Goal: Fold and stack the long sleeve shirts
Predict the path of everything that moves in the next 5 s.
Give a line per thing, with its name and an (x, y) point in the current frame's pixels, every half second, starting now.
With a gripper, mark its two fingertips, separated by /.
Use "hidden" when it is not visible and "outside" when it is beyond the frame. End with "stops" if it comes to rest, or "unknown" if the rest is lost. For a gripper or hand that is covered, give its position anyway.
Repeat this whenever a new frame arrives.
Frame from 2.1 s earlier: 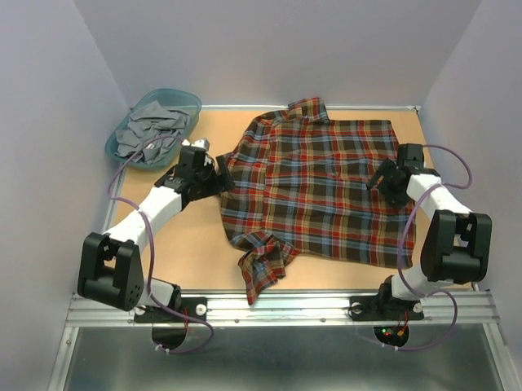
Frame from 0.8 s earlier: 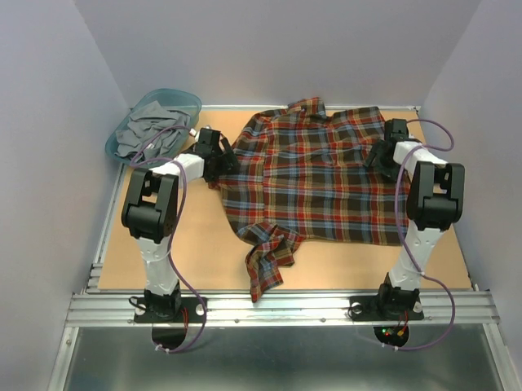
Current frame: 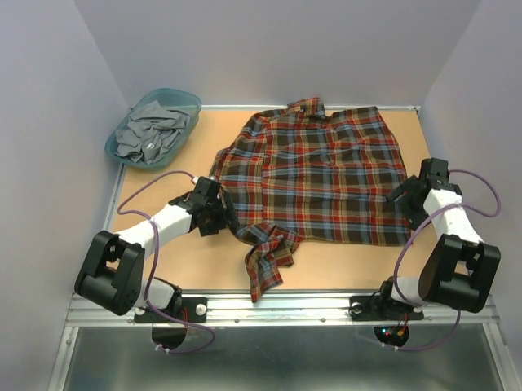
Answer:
red plaid shirt: (308, 182) (309, 183) (309, 183) (310, 183) (310, 183) (309, 183) (308, 180) (311, 173) (309, 174) (305, 174) (302, 173)
robot's left gripper: (218, 230)/(238, 223) (220, 231)/(237, 224) (220, 230)/(238, 223) (222, 230)/(239, 223) (235, 228)/(245, 225) (242, 228)/(242, 228) (230, 233)/(230, 233) (233, 210)/(233, 210) (228, 205)/(228, 205) (228, 196)/(228, 196) (221, 194)/(224, 193)
robot's right gripper: (391, 205)/(408, 225) (385, 227)/(400, 246) (391, 237)/(398, 247) (395, 239)/(395, 239) (392, 237)/(392, 237) (394, 234)/(394, 234) (399, 229)/(399, 229) (407, 199)/(407, 199) (396, 194)/(396, 194) (387, 183)/(387, 184) (378, 173)/(385, 179)

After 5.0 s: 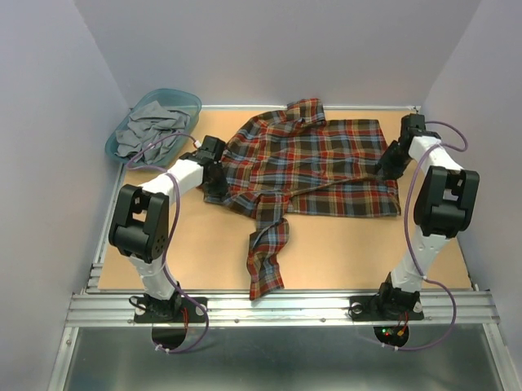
robot's left gripper: (221, 194)/(224, 193) (209, 181)/(229, 174) (207, 187)/(226, 181) (201, 196)/(220, 189) (206, 193)/(218, 188) (204, 202)/(206, 201) (188, 208)/(208, 198) (179, 203)/(202, 194) (177, 209)/(200, 200) stops
robot's right gripper: (378, 173)/(385, 179) (383, 166)/(396, 175) (379, 212)/(386, 219) (394, 215)/(401, 224) (387, 195)/(393, 205) (388, 214)/(394, 224) (359, 198)/(374, 206) (261, 243)/(276, 222) (257, 278)/(267, 255) (264, 256)/(264, 256) (279, 174)/(279, 174)

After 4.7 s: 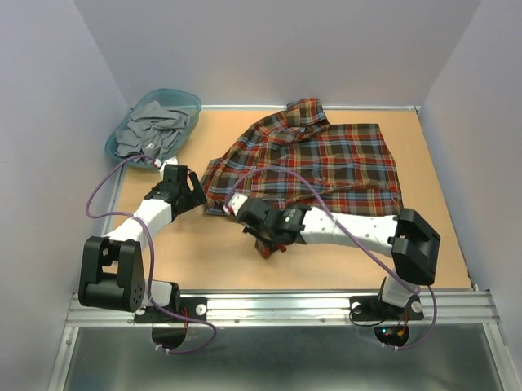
robot's left gripper: (177, 209)/(200, 200) (178, 209)/(201, 200) (182, 209)/(205, 200) (194, 216)/(215, 208) (207, 212)/(217, 207) (213, 213)/(213, 212) (198, 233)/(211, 224) (180, 211)/(203, 200) (177, 203)/(201, 193) stops
robot's right gripper: (267, 229)/(267, 229) (280, 153)/(280, 153) (272, 130)/(289, 121) (332, 131)/(358, 133) (367, 197)/(379, 207) (379, 210)/(385, 220) (376, 205)/(387, 215) (309, 167)/(324, 168) (290, 166)/(304, 170) (283, 163)/(294, 167) (281, 159)/(281, 159)

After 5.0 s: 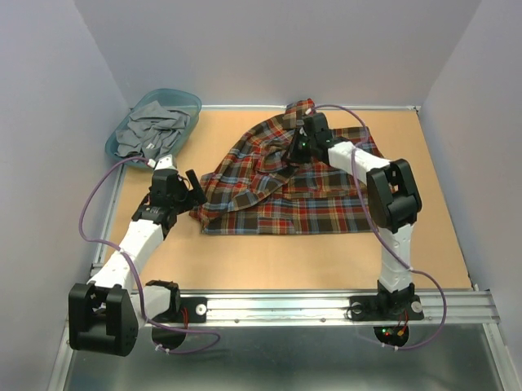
robot's left gripper: (180, 203)/(203, 194) (181, 203)/(204, 194) (180, 203)/(204, 194) (181, 204)/(204, 196) (181, 205)/(204, 196) (180, 205)/(203, 196) (180, 205)/(203, 196) (184, 206)/(207, 197) (212, 211)/(231, 200) (232, 219)/(249, 205) (222, 223)/(237, 206)
robot's right gripper: (281, 159)/(281, 159) (274, 114)/(274, 114) (300, 117)/(300, 117) (333, 185)/(336, 189) (328, 199)/(346, 203) (300, 206)/(320, 205) (304, 198)/(318, 199) (317, 197)/(317, 197) (307, 156)/(307, 156) (308, 160)/(308, 160) (335, 165)/(335, 165)

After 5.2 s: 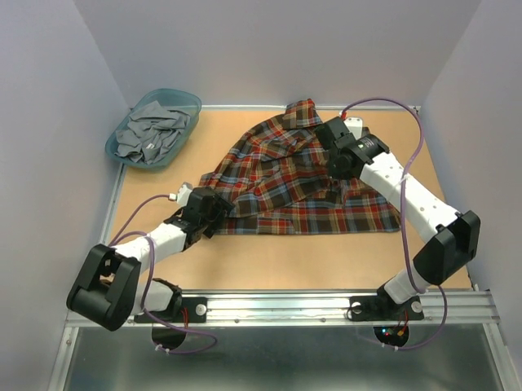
robot's left gripper: (219, 223)/(232, 205) (211, 225)/(225, 207) (207, 225)/(221, 207) (205, 224)/(221, 208) (207, 213)/(226, 199) (205, 219)/(224, 205) (203, 229)/(221, 215) stops
robot's right gripper: (343, 173)/(343, 173) (352, 173)/(352, 173) (378, 199)/(379, 200) (375, 198)/(378, 199) (369, 181)/(380, 184) (364, 173)/(383, 181) (369, 211)/(379, 220) (368, 206)/(375, 214) (368, 207)/(373, 213) (373, 207)/(373, 207) (377, 197)/(377, 197)

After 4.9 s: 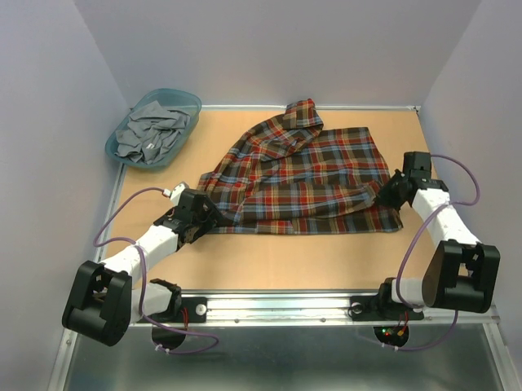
robot's left gripper: (201, 231)/(220, 217) (199, 233)/(218, 219) (199, 234)/(218, 219) (201, 220)/(222, 207) (212, 222)/(233, 212) (212, 227)/(233, 218) (213, 228)/(234, 219) (211, 227)/(232, 219) (212, 216)/(232, 208) (228, 211)/(247, 206) (236, 207)/(254, 203)
robot's right gripper: (377, 200)/(377, 200) (375, 182)/(375, 182) (380, 215)/(380, 215) (374, 207)/(387, 215) (332, 192)/(346, 194) (285, 193)/(296, 188) (283, 195)/(288, 191) (286, 187)/(294, 182) (289, 191)/(299, 183) (301, 218)/(308, 213) (308, 214)/(309, 213)

